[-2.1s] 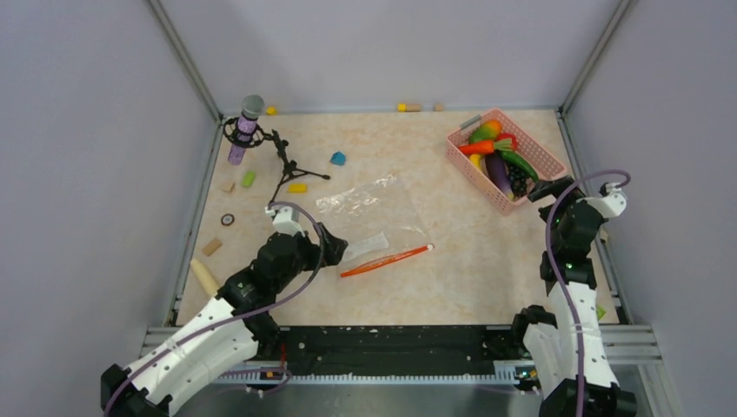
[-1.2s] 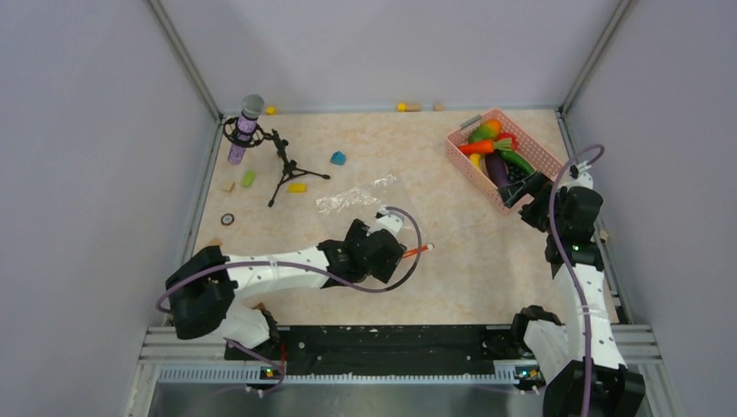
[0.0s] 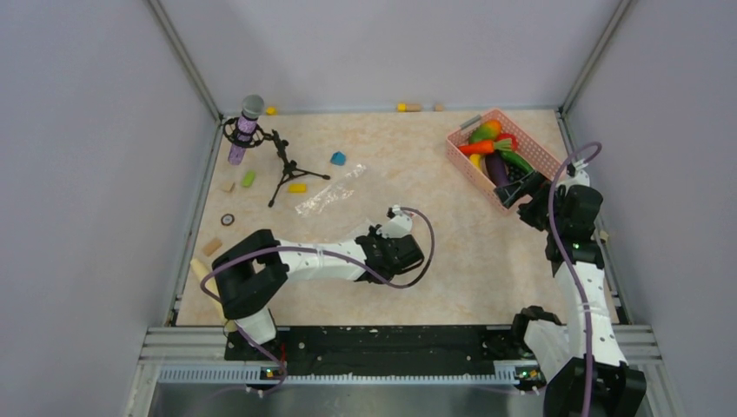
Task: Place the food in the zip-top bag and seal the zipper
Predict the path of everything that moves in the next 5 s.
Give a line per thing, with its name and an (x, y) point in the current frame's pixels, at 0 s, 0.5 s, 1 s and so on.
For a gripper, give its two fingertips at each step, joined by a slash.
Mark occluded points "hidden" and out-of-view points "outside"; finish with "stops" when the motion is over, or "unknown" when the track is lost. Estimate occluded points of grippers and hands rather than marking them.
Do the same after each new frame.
clear zip-top bag with orange zipper: (355, 218) (366, 205) (370, 197) (365, 203) (361, 210) (355, 213) (348, 219) (344, 225) (349, 229) stops
pink plastic basket: (506, 160) (506, 160) (506, 160) (506, 160) (506, 160) (506, 160) (506, 160) (506, 160) (505, 162) (492, 183) (481, 206)
orange toy carrot: (485, 147) (485, 147) (485, 147) (485, 147) (485, 147) (485, 147) (485, 147) (485, 147) hidden hidden (462, 187)
purple toy eggplant: (499, 175) (499, 175) (499, 175) (499, 175) (499, 175) hidden hidden hidden (497, 177) (482, 201) (469, 226)
green toy chili pepper: (522, 165) (522, 165) (522, 165) (522, 165) (522, 165) (522, 165) (522, 165) (522, 165) hidden hidden (497, 208)
green-orange toy mango: (486, 130) (486, 130) (486, 130) (486, 130) (486, 130) (486, 130) (486, 130) (486, 130) (486, 132) (480, 150) (472, 173)
red toy tomato: (507, 143) (507, 143) (507, 143) (507, 143) (507, 143) hidden hidden hidden hidden hidden (489, 188)
dark toy grapes: (518, 182) (518, 182) (518, 182) (518, 182) (518, 182) hidden hidden hidden hidden hidden (486, 237)
robot's left gripper: (364, 246)/(364, 246) (364, 233)/(364, 233) (365, 218)/(365, 218) (366, 238)/(366, 238) (332, 234)/(332, 234) (318, 230)/(318, 230) (331, 233)/(331, 233) (337, 236)/(337, 236) (343, 238)/(343, 238) stops
robot's right gripper: (497, 189)/(520, 204) (470, 191)/(493, 195) (412, 217)/(433, 202) (375, 226)/(402, 216) (390, 221)/(391, 221) (391, 237)/(398, 233) (391, 236)/(416, 216) (463, 168)/(498, 171) (459, 180)/(486, 179) (454, 193)/(460, 193) (441, 233)/(445, 232)

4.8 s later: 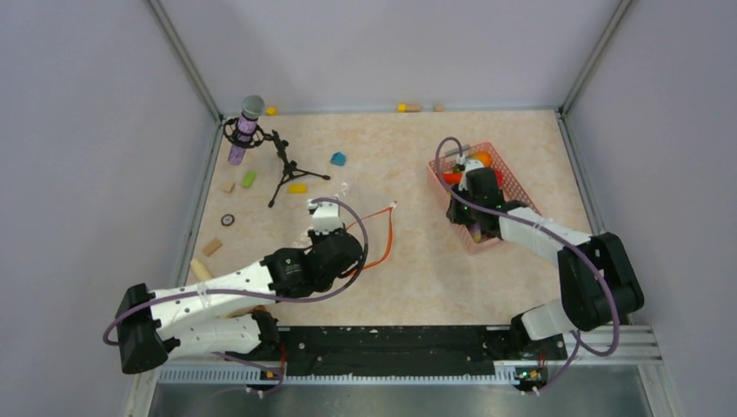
pink plastic basket: (484, 197) (476, 215) (469, 229) (465, 236) stops
orange toy carrot: (466, 177) (455, 195) (445, 208) (440, 215) (439, 215) (439, 213) (441, 209) (439, 214) (408, 226) (377, 229) (353, 247)
purple toy eggplant: (472, 218) (465, 236) (460, 251) (457, 259) (455, 258) (453, 256) (452, 254) stops
green-orange toy mango: (476, 162) (467, 181) (459, 193) (454, 199) stops
red toy tomato: (492, 179) (484, 196) (476, 209) (472, 215) hidden hidden hidden (472, 215) stops
dark toy grapes: (488, 228) (482, 245) (476, 259) (473, 266) (472, 266) (471, 266) (470, 265) (469, 265) hidden (469, 265) (469, 265)
robot's right gripper: (447, 214)/(451, 214) (428, 256)/(435, 255) (430, 229)/(461, 233) (435, 215)/(463, 230) (437, 205)/(456, 221) (441, 205)/(453, 218) (449, 201)/(458, 210) (460, 202)/(471, 207) (396, 223)/(409, 217) (365, 230)/(379, 221) (354, 232)/(378, 220)

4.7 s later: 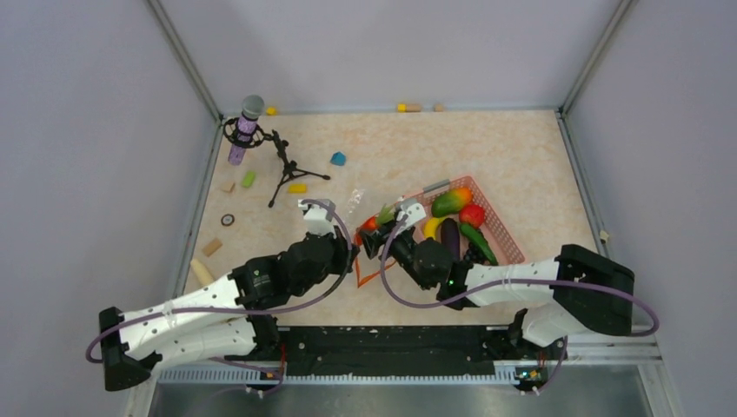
orange toy carrot: (368, 227) (342, 260) (336, 261) stops
purple toy eggplant: (451, 250) (451, 250) (451, 250) (451, 251) (451, 252) (451, 252) (449, 252) (450, 250) (454, 241) (441, 231) (414, 258)
robot's left gripper: (357, 247)/(357, 247) (347, 242)/(347, 242) (338, 242)/(338, 242) (340, 244)/(340, 244) stops
robot's right gripper: (358, 227)/(374, 218) (352, 237)/(381, 222) (382, 228)/(413, 224) (429, 228)/(461, 239) (438, 231)/(470, 240) (437, 229)/(462, 235) (440, 232)/(458, 236) (441, 225)/(458, 228) (443, 216)/(459, 218) (428, 212)/(442, 208) (395, 242)/(406, 237)

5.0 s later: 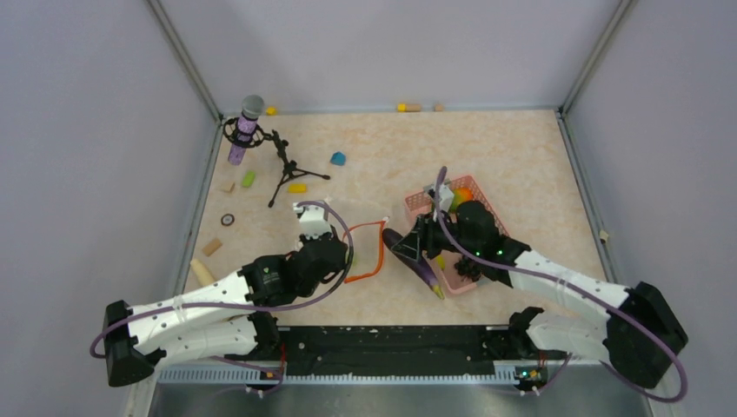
clear zip-top bag with orange zipper: (336, 243) (343, 254) (339, 266) (341, 262) (344, 247) (353, 238) (355, 241) (356, 245) (356, 245) (355, 244) (357, 227)
orange toy carrot: (335, 262) hidden (333, 282) (336, 282) hidden hidden hidden (341, 264) (341, 264) (340, 264) (358, 240)
purple toy eggplant: (412, 260) (384, 267) (376, 254) (379, 249) (374, 240) (374, 233) (366, 240) (359, 249) (359, 249) (357, 246) (362, 234)
robot's left gripper: (345, 245)/(345, 245) (358, 247)/(358, 247) (372, 257)/(372, 257) (380, 264)/(380, 264) (381, 264)/(381, 264) (377, 259)/(377, 259) (370, 250)/(370, 250) (363, 248)/(363, 248) (362, 247)/(362, 247) (356, 246)/(356, 246) (328, 232)/(328, 232)
robot's right gripper: (393, 247)/(403, 242) (359, 250)/(370, 250) (352, 230)/(361, 235) (360, 220)/(370, 227) (361, 210)/(370, 217) (370, 209)/(385, 215) (371, 211)/(395, 218) (383, 229)/(408, 231) (385, 244)/(404, 245) (387, 240)/(388, 240) (372, 207)/(372, 207)

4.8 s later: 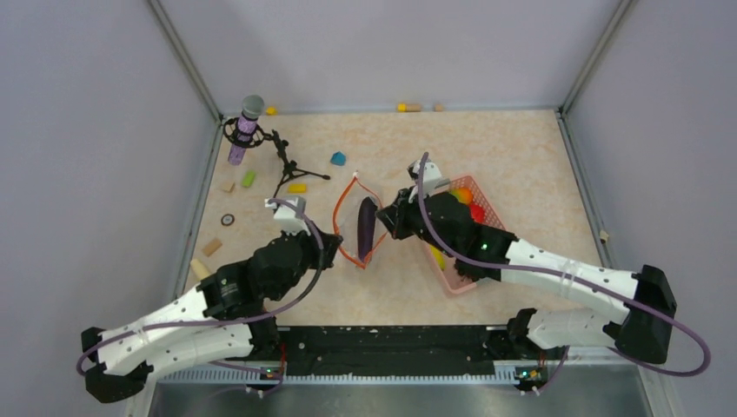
clear zip-top bag with orange zipper: (359, 226) (352, 230) (349, 234) (351, 235) (354, 236) (355, 239) (350, 243) stops
orange toy carrot: (360, 238) (352, 242) (340, 240) hidden hidden hidden hidden (349, 253) stops
purple toy eggplant: (365, 230) (357, 242) (347, 248) (349, 249) (352, 250) (355, 254) (355, 257) (355, 260) (357, 258) stops
robot's left gripper: (339, 237)/(339, 237) (314, 228)/(314, 228) (324, 232)/(324, 232) (309, 232)/(335, 229) (310, 225)/(338, 221) (315, 222)/(331, 219) (317, 223)/(317, 223) (319, 227)/(319, 227) (327, 231)/(327, 231) stops
robot's right gripper: (377, 212)/(377, 211) (376, 210)/(377, 210) (381, 210)/(382, 209) (376, 213)/(376, 212) (368, 223)/(369, 222) (367, 232)/(367, 232) (373, 231)/(397, 212) (407, 232)/(431, 211) (457, 237)/(492, 235) (460, 243)/(490, 237) (464, 239)/(481, 236)

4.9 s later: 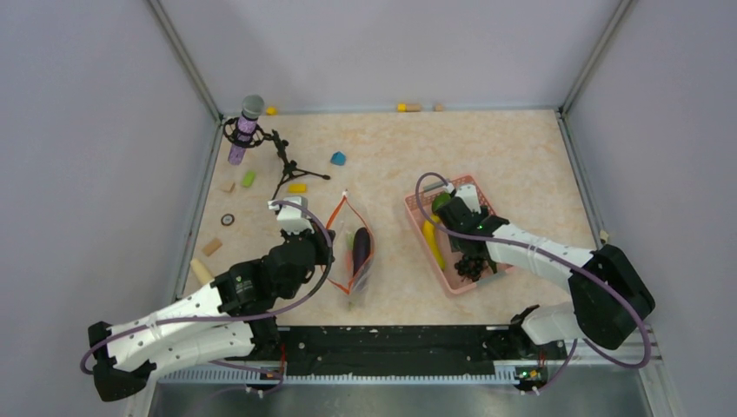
green toy chili pepper: (479, 244) (477, 246) (475, 241) (456, 220) (398, 205) (369, 213) (353, 226) (352, 242) (352, 258) stops
robot's right gripper: (463, 239)/(482, 236) (468, 237)/(476, 236) (468, 226)/(477, 225) (462, 208)/(470, 207) (393, 198)/(398, 192) (351, 195)/(354, 187) (348, 221)/(352, 215) (346, 223)/(349, 217) (342, 230)/(356, 210) (349, 207)/(378, 194) (419, 200)/(452, 205)

